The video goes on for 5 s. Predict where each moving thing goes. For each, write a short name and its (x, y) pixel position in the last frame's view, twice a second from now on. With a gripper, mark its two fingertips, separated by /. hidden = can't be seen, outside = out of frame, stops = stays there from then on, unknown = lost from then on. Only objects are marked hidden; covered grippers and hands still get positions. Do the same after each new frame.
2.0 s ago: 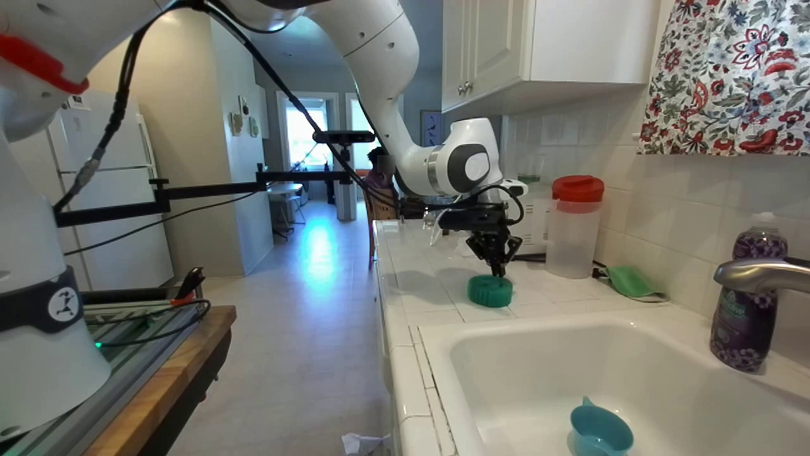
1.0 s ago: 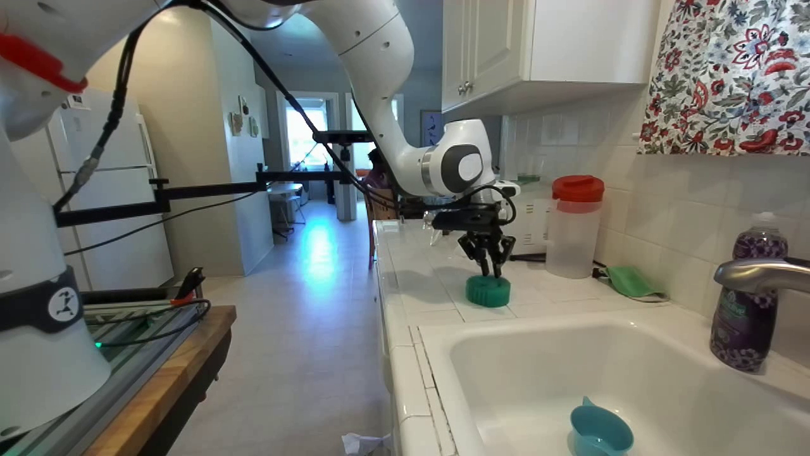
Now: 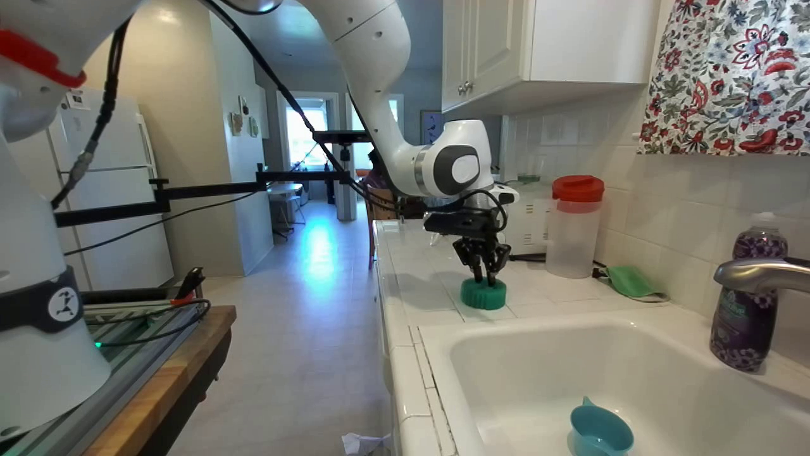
green round scrub brush: (483, 293) (483, 287) (485, 282) (493, 282) (501, 288) (506, 297) (502, 301) (491, 290) (484, 278) (495, 279) (503, 283)
gripper: (493, 285)/(480, 282) (489, 285)/(488, 285) (486, 274)/(485, 274) (496, 278)/(496, 278) (507, 285)/(506, 285) (510, 293)/(510, 292) (506, 299)/(506, 299) (495, 286)/(494, 286) (489, 274)/(488, 274) (495, 275)/(494, 275) (516, 283)/(515, 283)

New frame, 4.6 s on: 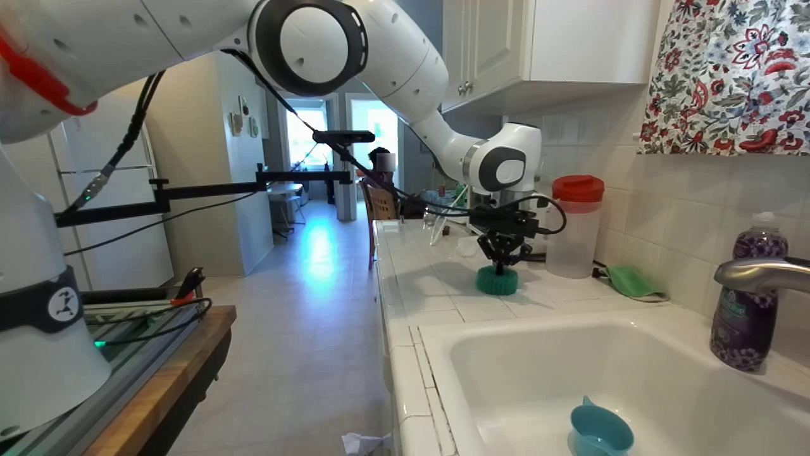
green round scrub brush: (497, 280) (505, 284) (512, 287) (505, 285) (488, 279) (489, 281) (506, 290) (514, 295) (512, 295) (504, 298) (504, 295)
gripper: (500, 277)/(499, 277) (517, 284)/(517, 283) (521, 287)/(520, 287) (509, 283)/(508, 283) (487, 275)/(486, 275) (489, 277)/(489, 277) (512, 288)/(511, 288) (519, 294)/(519, 294) (519, 300)/(515, 296) (515, 313)/(505, 302) (518, 307)/(501, 290)

